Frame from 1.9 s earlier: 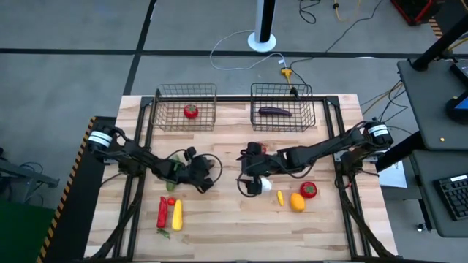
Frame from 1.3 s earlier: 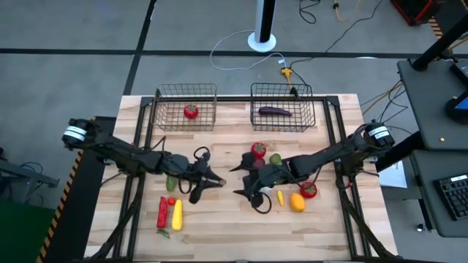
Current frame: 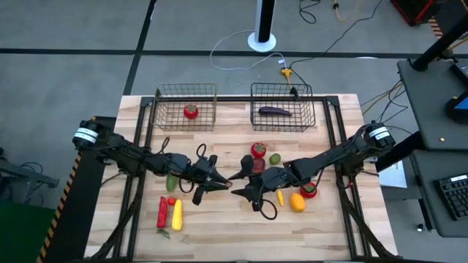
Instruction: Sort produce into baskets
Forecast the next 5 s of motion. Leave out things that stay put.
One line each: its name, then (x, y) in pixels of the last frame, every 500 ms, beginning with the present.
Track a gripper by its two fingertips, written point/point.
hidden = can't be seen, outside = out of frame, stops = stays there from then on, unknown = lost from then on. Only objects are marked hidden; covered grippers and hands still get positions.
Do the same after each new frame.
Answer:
small brown mushroom: (227, 184) (228, 184) (228, 184) (228, 184) (228, 184) (228, 184) (228, 184) (229, 174) (229, 159) hidden hidden
robot's left gripper: (229, 185)/(228, 188) (230, 184)/(229, 187) (230, 184)/(229, 187) (229, 184)/(229, 187) (230, 184)/(229, 187) (230, 184)/(229, 187) (230, 184)/(229, 187) (230, 183)/(228, 191) (228, 177)/(227, 187) (230, 169)/(230, 180) (229, 165)/(230, 175)
robot's right gripper: (231, 191)/(228, 180) (231, 190)/(229, 181) (230, 187)/(229, 184) (230, 186)/(230, 186) (231, 188)/(229, 183) (231, 188)/(229, 183) (230, 186)/(229, 184) (231, 184)/(230, 183) (234, 135)/(235, 133) (275, 108)/(276, 107) (286, 110)/(287, 109)

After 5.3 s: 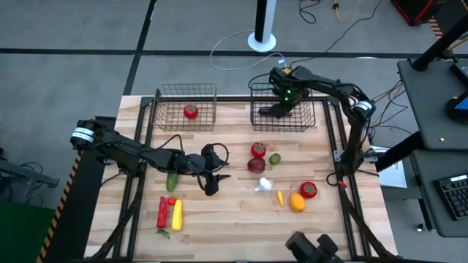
robot's right gripper: (286, 112)/(287, 111) (285, 110)/(286, 109) (283, 111)/(287, 107) (281, 110)/(287, 106) (279, 110)/(286, 105) (274, 109)/(280, 103) (274, 140)/(276, 130) (284, 166)/(283, 156) (278, 165)/(275, 154) stops

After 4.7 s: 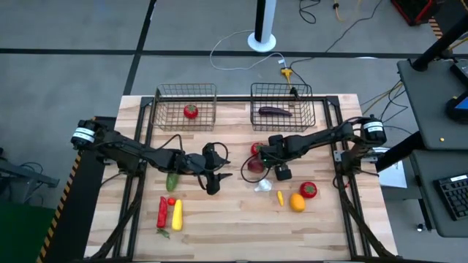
green lime: hidden hidden (261, 157) (245, 164) (246, 160) (247, 157) (247, 155) (246, 156) (244, 157) (244, 157) (240, 152)
robot's left gripper: (230, 164)/(232, 174) (231, 164)/(233, 174) (234, 168)/(235, 180) (235, 167)/(236, 178) (236, 155)/(240, 164) (241, 155)/(244, 164) (245, 153)/(248, 162) (243, 151)/(248, 163) (246, 151)/(250, 162) (247, 152)/(250, 160) (245, 149)/(248, 156)
robot's right gripper: (276, 166)/(274, 155) (276, 162)/(276, 154) (257, 166)/(257, 156) (241, 167)/(243, 157) (241, 161)/(243, 153) (242, 160)/(244, 151) (245, 157)/(248, 149) (246, 156)/(249, 148) (242, 160)/(244, 151) (241, 160)/(244, 151) (241, 160)/(247, 146)

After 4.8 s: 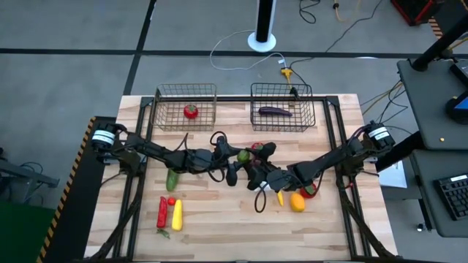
green lime: (244, 156) (234, 146) hidden hidden hidden hidden hidden (167, 125) stops
robot's left gripper: (247, 151)/(250, 159) (238, 142)/(242, 149) (198, 110)/(205, 116) (178, 107)/(185, 112) (176, 108)/(183, 114) (173, 105)/(180, 111) (172, 102)/(182, 110) (187, 114)/(194, 125) (201, 160)/(200, 174) (200, 164)/(199, 177) (198, 166)/(197, 177)
robot's right gripper: (241, 161)/(245, 149) (242, 158)/(249, 144) stops

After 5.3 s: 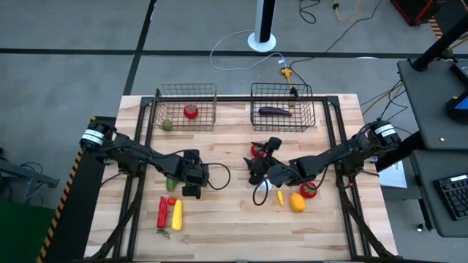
small pale mushroom: hidden hidden hidden (230, 168) (231, 170) (232, 171) (232, 171) (238, 152) hidden hidden hidden
robot's left gripper: (199, 167)/(198, 178) (199, 171)/(199, 176) (209, 170)/(209, 174) (229, 167)/(229, 171) (232, 168)/(233, 172) (232, 170)/(232, 173) (232, 168)/(232, 173) (217, 161)/(220, 173) (195, 160)/(199, 170) (207, 152)/(213, 162) (209, 166)/(214, 177)
robot's right gripper: (244, 157)/(251, 143) (244, 157)/(251, 143) (241, 167)/(245, 152) (234, 181)/(234, 167) (234, 178)/(234, 170) (234, 174)/(234, 171) (234, 172)/(234, 172) (239, 156)/(239, 156) (265, 118)/(265, 118) (288, 109)/(288, 109) (283, 108)/(283, 108)

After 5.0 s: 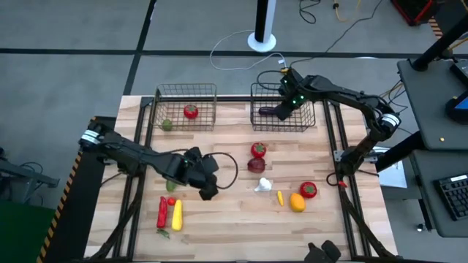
white garlic bulb: (264, 186) (264, 186) (264, 186) (264, 186) (264, 186) (264, 186) (264, 186) (265, 186) (265, 187) (253, 179) (232, 165)
robot's left gripper: (209, 166)/(214, 177) (203, 168)/(208, 178) (191, 164)/(196, 175) (193, 164)/(198, 174) (212, 169)/(215, 180) (231, 176)/(234, 188) (254, 184)/(257, 196) (258, 183)/(261, 193) (260, 189)/(260, 190) (252, 189)/(252, 189) (225, 168)/(225, 168)
robot's right gripper: (283, 108)/(283, 108) (283, 109)/(283, 108) (281, 108)/(284, 106) (281, 106)/(285, 102) (276, 131)/(278, 126) (280, 169)/(280, 160) (279, 174)/(280, 163) (279, 174)/(280, 163) (279, 174)/(280, 164) (280, 171)/(281, 161) (279, 166)/(280, 156)

